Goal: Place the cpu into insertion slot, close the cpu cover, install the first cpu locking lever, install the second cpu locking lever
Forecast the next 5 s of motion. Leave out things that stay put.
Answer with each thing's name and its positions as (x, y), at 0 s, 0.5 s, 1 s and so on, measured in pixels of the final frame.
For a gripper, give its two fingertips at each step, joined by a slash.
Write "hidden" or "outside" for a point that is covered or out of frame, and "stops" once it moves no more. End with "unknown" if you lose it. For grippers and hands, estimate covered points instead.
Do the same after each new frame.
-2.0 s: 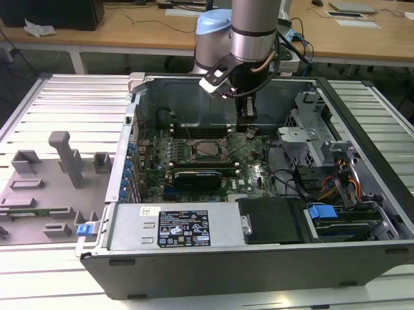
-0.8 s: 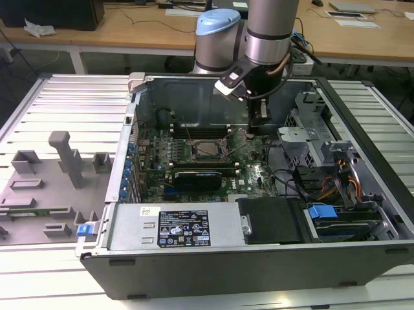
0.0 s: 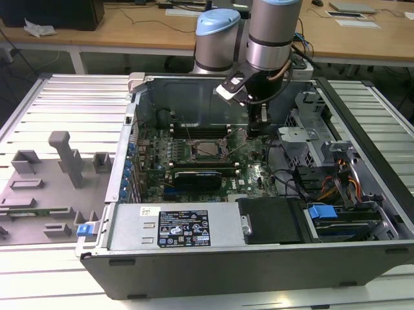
first metal CPU locking lever: (236, 149) (235, 148) (235, 148) (234, 148) (229, 147) (225, 146) (223, 146) (220, 146) (218, 147) (216, 148) (214, 149)
gripper: (252, 136)/(252, 135) (251, 137)/(251, 137) (245, 137)/(245, 137) (244, 137)/(244, 137) (238, 135)/(238, 135) (229, 135)/(229, 135) (226, 135)/(226, 135) (221, 136)/(221, 135) (216, 138)/(216, 138) (211, 140)/(211, 140) (208, 141)/(208, 141)

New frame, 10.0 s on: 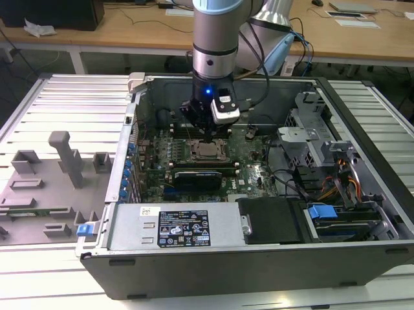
gripper: (208, 141)/(208, 141) (208, 141)/(208, 141) (208, 142)/(208, 142) (208, 143)/(207, 143) (207, 144)/(207, 144) (207, 144)/(207, 144) (207, 144)/(206, 144) (204, 145)/(204, 145) (202, 146)/(202, 146) (199, 147)/(199, 147) (198, 148)/(197, 148)

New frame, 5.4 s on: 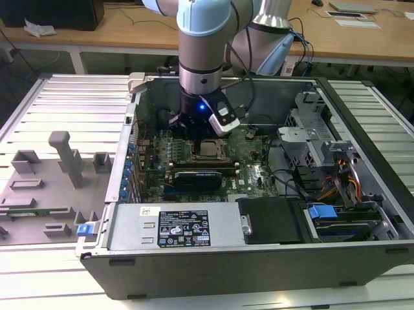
gripper: (197, 149)/(197, 149) (197, 149)/(197, 149) (196, 150)/(196, 150) (196, 150)/(196, 150) (196, 150)/(196, 150) (196, 147)/(196, 147) (198, 146)/(198, 146) (203, 147)/(203, 147) (209, 147)/(208, 148) stops

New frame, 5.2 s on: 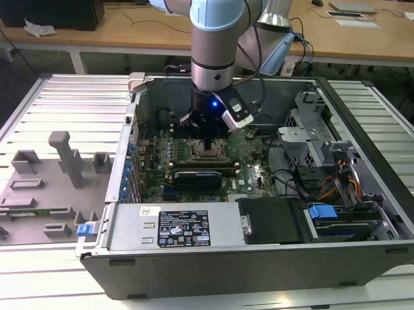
gripper: (207, 147)/(207, 147) (208, 143)/(207, 143) (209, 141)/(208, 141) (210, 139)/(209, 139) (210, 139)/(209, 139) (210, 139)/(209, 139) (210, 139)/(209, 139) (210, 139)/(209, 139) (210, 137)/(210, 137) (209, 135)/(209, 135) (204, 135)/(203, 135)

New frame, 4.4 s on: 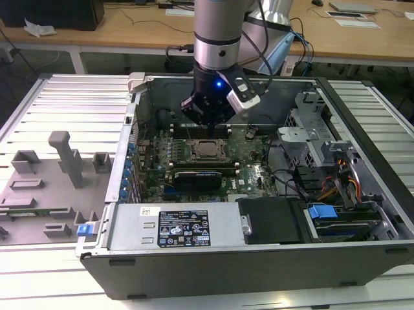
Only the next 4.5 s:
second metal CPU locking lever: (188, 130) (188, 130) (188, 130) (188, 130) (188, 130) (188, 130) (188, 130) (188, 130) (190, 130) (196, 130)
gripper: (210, 135)/(210, 135) (205, 135)/(205, 135) (199, 135)/(199, 135) (191, 135)/(191, 135) (184, 133)/(184, 133) (180, 127)/(180, 127) (179, 122)/(179, 122) (179, 121)/(179, 121) (182, 122)/(182, 122) (193, 123)/(192, 123)

